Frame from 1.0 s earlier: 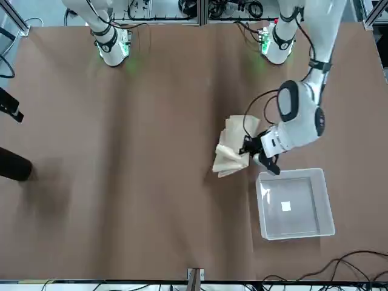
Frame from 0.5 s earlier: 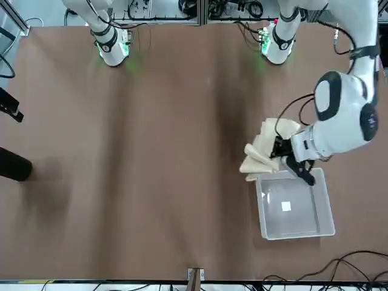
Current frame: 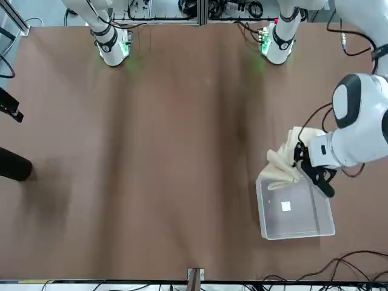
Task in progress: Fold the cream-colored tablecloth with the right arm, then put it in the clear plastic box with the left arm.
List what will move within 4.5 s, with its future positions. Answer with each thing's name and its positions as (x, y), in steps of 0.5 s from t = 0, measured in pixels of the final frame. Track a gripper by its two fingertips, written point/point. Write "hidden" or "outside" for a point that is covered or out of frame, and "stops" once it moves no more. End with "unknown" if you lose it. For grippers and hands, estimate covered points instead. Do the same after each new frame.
cream-colored tablecloth: (291, 158) (294, 174) (294, 189) (295, 198) (295, 207) stops
right gripper: (293, 165)/(295, 167) (293, 180)/(295, 182) (287, 193)/(289, 195) (283, 198)/(287, 201) (280, 198)/(291, 207) (289, 193)/(308, 203) (304, 166)/(330, 166) (311, 112)/(338, 112) (310, 107)/(336, 109) (318, 118)/(344, 120)

